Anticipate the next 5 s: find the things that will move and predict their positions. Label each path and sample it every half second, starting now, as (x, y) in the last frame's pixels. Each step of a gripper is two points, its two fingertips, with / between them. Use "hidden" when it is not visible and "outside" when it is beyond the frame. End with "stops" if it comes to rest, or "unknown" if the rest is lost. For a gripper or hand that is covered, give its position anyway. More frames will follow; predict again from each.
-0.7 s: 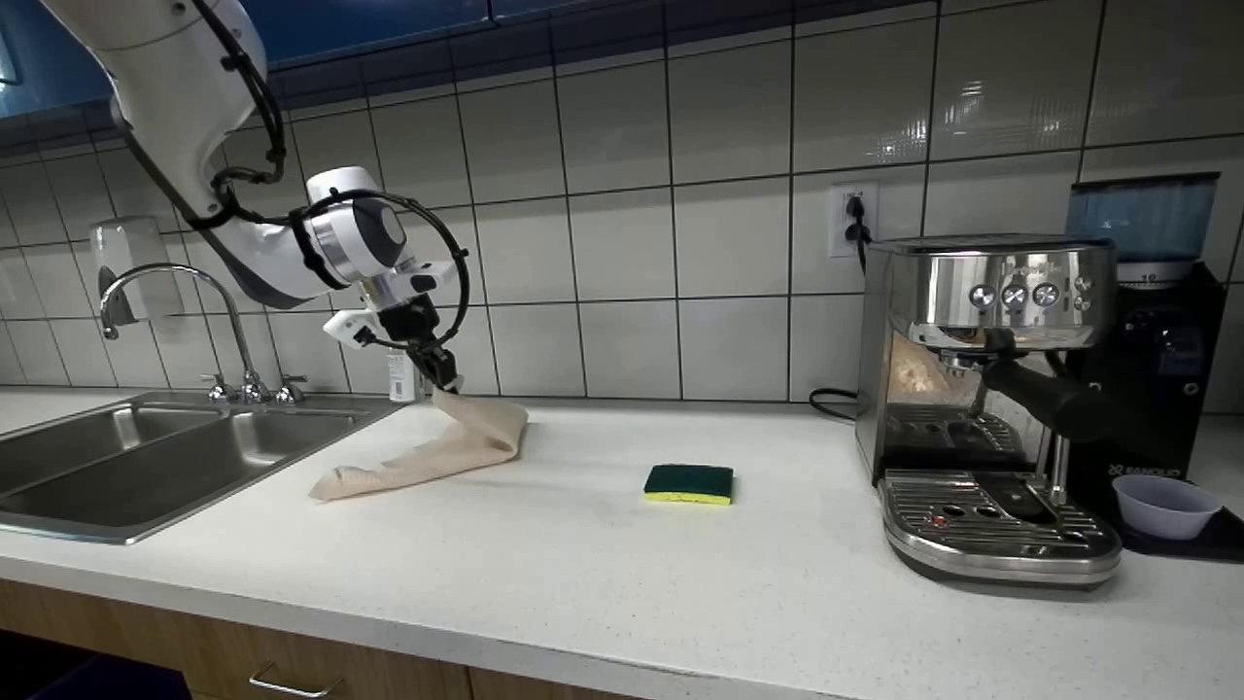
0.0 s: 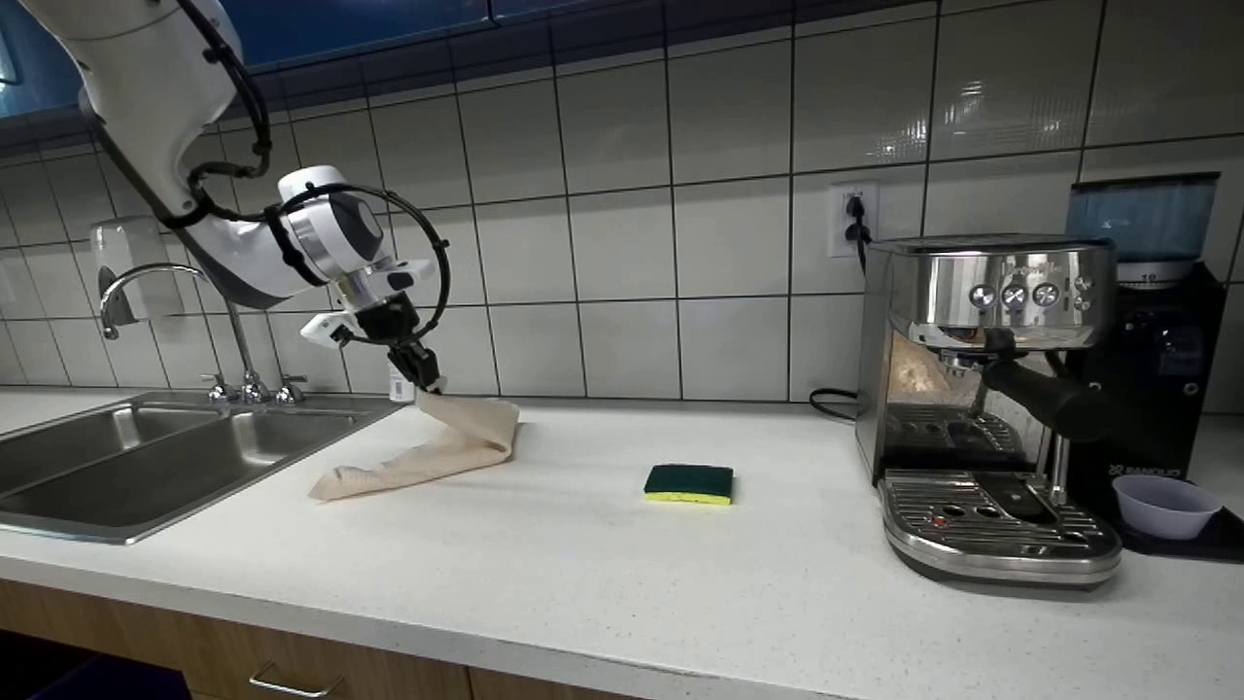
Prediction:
beige cloth towel: (439, 447) (434, 447) (427, 447) (420, 448) (417, 449) (411, 449) (407, 452) stops
gripper: (438, 403)/(437, 403) (424, 408)/(423, 408) (406, 412)/(405, 412) (394, 418)/(393, 418) (393, 420)/(392, 419) (385, 420)/(384, 420) (376, 422)/(375, 422) (378, 422)/(365, 422) (380, 417)/(360, 416) (395, 407)/(375, 405) (421, 398)/(397, 396)

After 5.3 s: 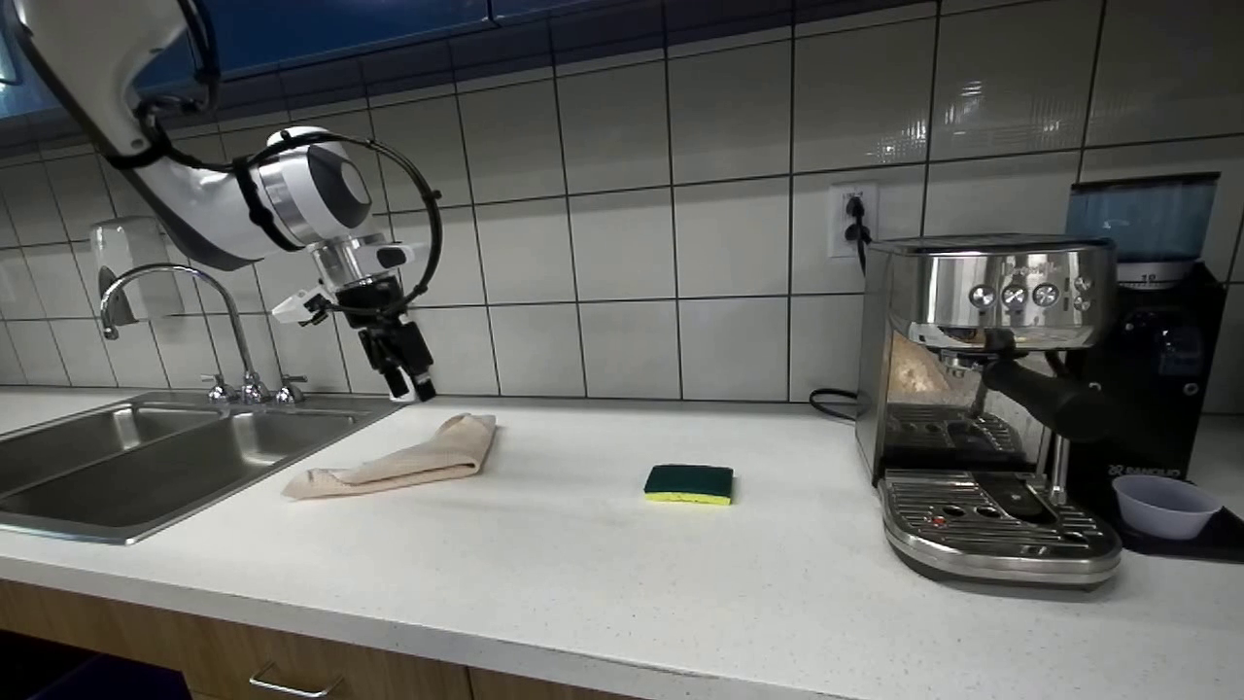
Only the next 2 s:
gripper: (430, 398)/(402, 396) (449, 399)/(412, 396) (460, 395)/(414, 390) (480, 393)/(426, 388) (482, 396)/(427, 391)

